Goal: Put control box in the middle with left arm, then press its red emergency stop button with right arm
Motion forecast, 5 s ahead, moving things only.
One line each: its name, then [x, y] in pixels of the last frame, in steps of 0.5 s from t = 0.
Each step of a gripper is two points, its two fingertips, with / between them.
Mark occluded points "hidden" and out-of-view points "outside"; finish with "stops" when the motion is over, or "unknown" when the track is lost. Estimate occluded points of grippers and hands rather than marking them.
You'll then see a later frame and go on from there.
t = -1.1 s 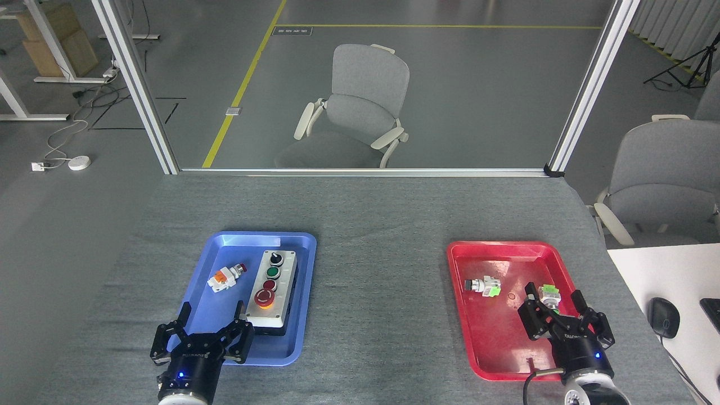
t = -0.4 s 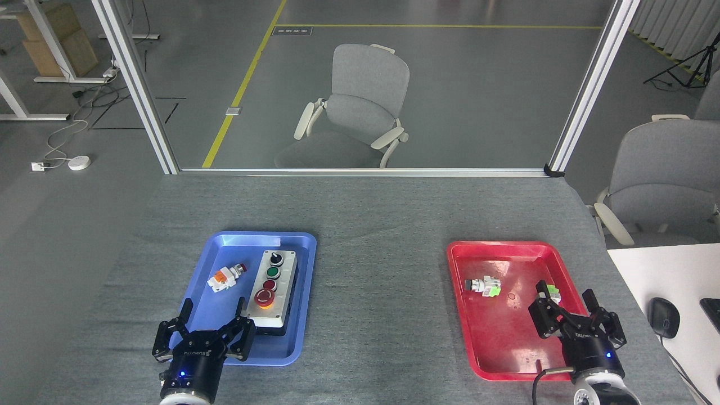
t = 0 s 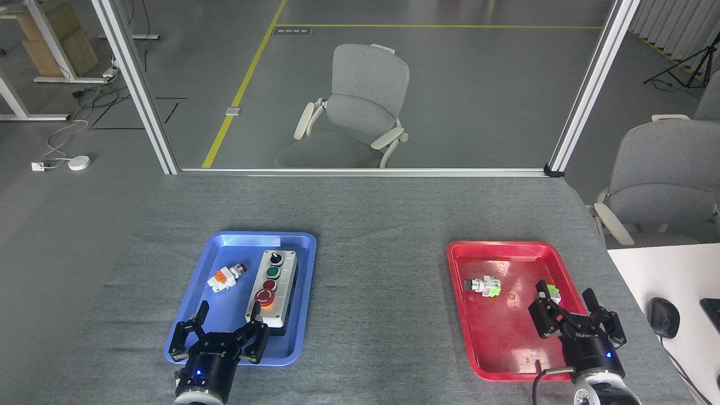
grey control box with buttons: [271, 290] [271, 290] [271, 290] [271, 290] [272, 290] [272, 287] [284, 275] [337, 265] [370, 278] [377, 290] [375, 300]
robot's left gripper: [206, 302]/[253, 302] [222, 306]/[267, 307] [236, 305]/[280, 307] [241, 306]/[284, 308] [251, 306]/[291, 307] [267, 300]/[273, 300] [273, 284]/[273, 284] [334, 277]/[334, 277] [365, 290]/[365, 290] [370, 313]/[370, 313] [348, 313]/[390, 324]

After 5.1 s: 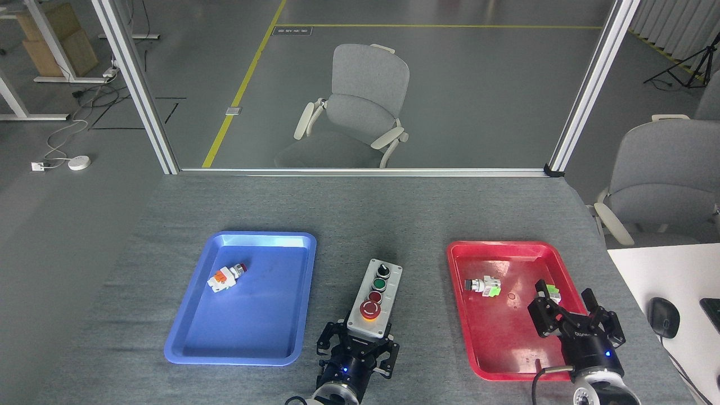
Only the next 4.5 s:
robot's left gripper: [349, 312]/[390, 323] [350, 308]/[392, 319] [332, 303]/[378, 313] [216, 282]/[264, 284] [190, 281]/[235, 280] [183, 279]/[228, 278] [186, 278]/[231, 277] [186, 276]/[232, 276] [205, 280]/[249, 278] [211, 286]/[254, 283]
robot's right gripper: [583, 287]/[540, 280] [583, 287]/[540, 280] [584, 281]/[541, 274] [528, 241]/[522, 241] [403, 251]/[403, 251] [362, 295]/[362, 295] [357, 310]/[357, 310] [416, 256]/[382, 264] [509, 246]/[469, 246] [556, 279]/[511, 274]

